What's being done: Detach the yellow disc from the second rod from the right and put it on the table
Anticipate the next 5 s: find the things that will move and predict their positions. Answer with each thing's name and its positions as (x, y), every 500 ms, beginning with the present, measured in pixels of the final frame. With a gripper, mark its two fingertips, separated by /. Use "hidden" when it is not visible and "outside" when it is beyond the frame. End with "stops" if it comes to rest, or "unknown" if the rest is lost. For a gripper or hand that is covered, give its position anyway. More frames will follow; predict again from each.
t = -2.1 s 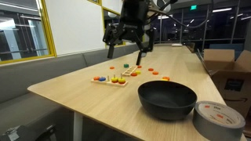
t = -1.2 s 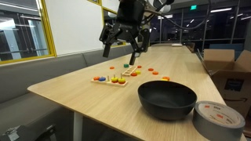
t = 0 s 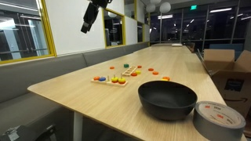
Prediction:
gripper: (84, 33)/(87, 31) (89, 40)/(97, 39) (97, 54)/(106, 51) (106, 62)/(114, 59) (108, 69)/(116, 65) (110, 74)/(119, 71) (111, 78)/(121, 74) (111, 80)/(121, 77) (112, 82)/(122, 78) (113, 81)/(123, 76) (111, 77)/(122, 72)

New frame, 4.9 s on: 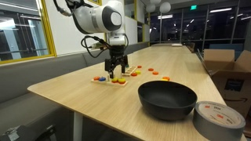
yellow disc: (115, 80) (115, 80) (115, 80) (115, 80) (115, 79) (115, 79) (115, 79) (116, 79) (115, 71) (114, 64) (113, 54)
gripper: (112, 78)/(123, 74) (110, 75)/(119, 70) (109, 77)/(118, 72) (108, 78)/(118, 73) (108, 80)/(118, 74) (110, 81)/(117, 77) (112, 81)/(116, 79) (113, 81)/(117, 78) (112, 79)/(116, 77) (111, 72)/(116, 70) (109, 57)/(113, 55)

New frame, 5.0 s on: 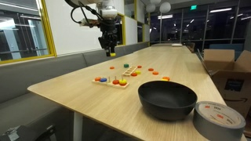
yellow disc: (113, 54) (107, 47) (102, 49) (101, 56) (100, 63) (99, 68) (99, 71) (100, 73) stops
gripper: (109, 57)/(113, 55) (104, 48)/(107, 47) (99, 51)/(102, 50) (96, 57)/(99, 55) (96, 63)/(99, 62) (97, 70)/(99, 69) (98, 73)/(100, 72) (97, 74)/(101, 71) (102, 68)/(105, 66) (110, 56)/(107, 56) (122, 40)/(110, 44)

